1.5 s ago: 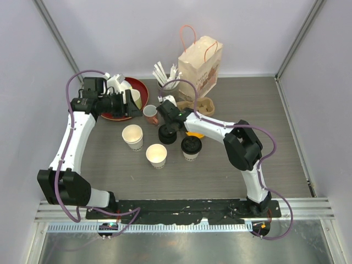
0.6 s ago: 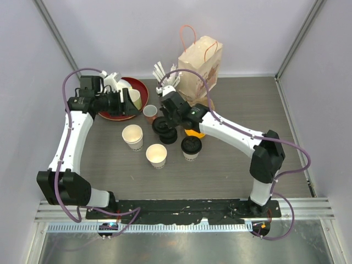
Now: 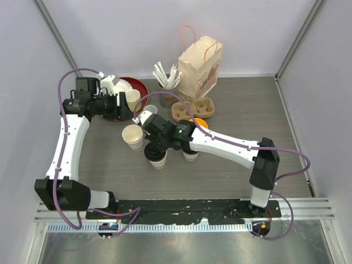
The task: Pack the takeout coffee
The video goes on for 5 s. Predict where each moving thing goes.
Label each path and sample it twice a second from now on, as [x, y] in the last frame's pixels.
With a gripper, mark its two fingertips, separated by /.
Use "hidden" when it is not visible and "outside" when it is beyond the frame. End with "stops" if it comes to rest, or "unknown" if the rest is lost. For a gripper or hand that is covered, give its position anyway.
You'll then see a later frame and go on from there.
robot's left gripper: [123, 115]/[133, 116] [123, 116]/[133, 117] [123, 117]/[133, 117] [132, 131]/[139, 132] [137, 143]/[142, 144] [138, 149]/[143, 150] [142, 152]/[147, 152] [144, 153]/[147, 153] [145, 149]/[148, 148] [145, 149]/[148, 148] [145, 154]/[148, 153]
robot's right gripper: [160, 143]/[160, 143] [160, 145]/[160, 145] [161, 145]/[161, 145] [160, 146]/[161, 144] [155, 149]/[165, 139] [149, 155]/[160, 140] [151, 158]/[161, 143] [153, 158]/[162, 145] [153, 158]/[163, 145] [152, 156]/[163, 142] [162, 143]/[169, 140]

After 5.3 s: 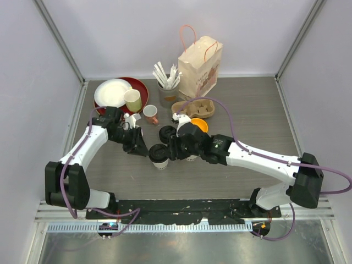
robot's left gripper: [147, 155]/[150, 154] [149, 153]/[151, 152] [149, 153]/[151, 152] [149, 153]/[152, 152] [150, 153]/[152, 152] [149, 151]/[151, 151] [148, 152]/[150, 151] [150, 154]/[151, 154] [151, 149]/[152, 149] [149, 147]/[151, 146] [147, 156]/[149, 155]
robot's right gripper: [167, 153]/[174, 151] [168, 156]/[174, 155] [169, 157]/[172, 157] [169, 156]/[171, 156] [169, 156]/[170, 156] [170, 156]/[173, 155] [169, 145]/[172, 145] [169, 148]/[171, 148] [170, 157]/[172, 157] [170, 150]/[173, 150] [168, 152]/[171, 151]

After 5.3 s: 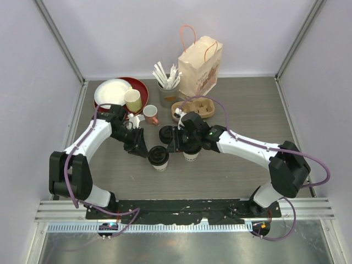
black cup lid: [158, 155] [158, 155] [158, 155] [157, 155] [155, 155] [154, 155] [152, 155] [152, 156] [153, 158] stops
robot's left gripper: [147, 156]/[150, 156] [148, 157]/[150, 156] [148, 158]/[150, 157] [148, 158]/[149, 158] [146, 158]/[147, 157] [145, 158]/[147, 158] [143, 157]/[144, 157] [143, 155]/[145, 154] [143, 153]/[145, 153] [142, 147]/[146, 146] [138, 134]/[148, 134]
robot's right gripper: [167, 151]/[171, 151] [168, 151]/[170, 151] [167, 150]/[168, 150] [166, 151]/[167, 151] [165, 152]/[166, 152] [164, 153]/[165, 153] [163, 153]/[163, 153] [163, 156]/[164, 156] [162, 160]/[164, 160] [160, 157]/[165, 155] [182, 108]/[195, 105]

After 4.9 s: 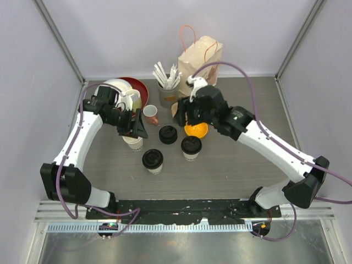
paper bag with orange handles: [200, 68] [200, 68] [200, 68] [205, 68] [234, 69] [267, 89] [265, 107] [264, 125] [258, 126] [249, 118] [251, 123]
robot's left gripper: [139, 137]/[148, 136] [137, 130]/[147, 130] stops
robot's right gripper: [175, 118]/[187, 114] [195, 67]/[210, 61] [188, 66]/[199, 58] [200, 64]/[200, 64] [237, 53]/[237, 53] [256, 69]/[256, 69] [250, 110]/[250, 110] [251, 119]/[251, 119] [239, 117]/[239, 117] [239, 112]/[239, 112] [240, 116]/[240, 116]

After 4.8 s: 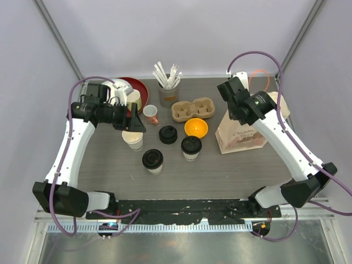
paper bag with orange handles: [251, 122] [251, 125] [250, 128] [250, 131] stops
cardboard cup carrier: [193, 109] [193, 109] [193, 109] [193, 109] [193, 109] [193, 109] [193, 110] [193, 110] [194, 109] [194, 107] [193, 94]
robot's right gripper: [240, 112]/[240, 112] [239, 119]/[239, 119] [232, 117]/[232, 117] [220, 113]/[235, 111] [189, 93]/[205, 90] [186, 106]/[198, 102] [188, 107]/[196, 105] [190, 106]/[194, 105] [192, 104]/[194, 103] [193, 103]/[194, 103] [192, 86]/[194, 86]

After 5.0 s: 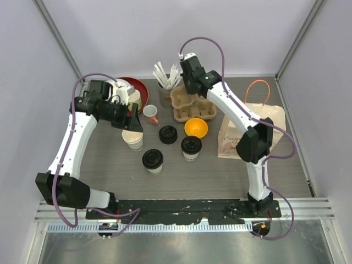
paper bag with orange handles: [250, 131] [250, 131] [250, 131] [250, 131] [250, 132] [250, 133] [250, 134] [251, 135] [248, 136] [246, 137] [245, 138]
cardboard cup carrier: [192, 96] [201, 74] [232, 88] [257, 101] [255, 113] [252, 118] [252, 121] [256, 124] [250, 131] [246, 139] [244, 143]
robot's left gripper: [132, 127]/[143, 130] [140, 119]/[150, 124] [178, 106]/[188, 113] [216, 108]/[226, 114] [226, 115]/[233, 117] [229, 118]/[229, 118] [227, 117]/[227, 117] [227, 117]/[227, 117] [225, 120]/[225, 120] [222, 121]/[223, 122] [218, 111]/[227, 117]
robot's right gripper: [192, 89]/[194, 88] [204, 67]/[206, 66] [257, 71]/[259, 72] [265, 97]/[267, 97] [263, 108]/[265, 108] [259, 114]/[260, 114] [260, 113]/[262, 113] [267, 116]/[268, 116] [252, 124]/[253, 124] [245, 133]/[246, 133] [240, 137]/[241, 137]

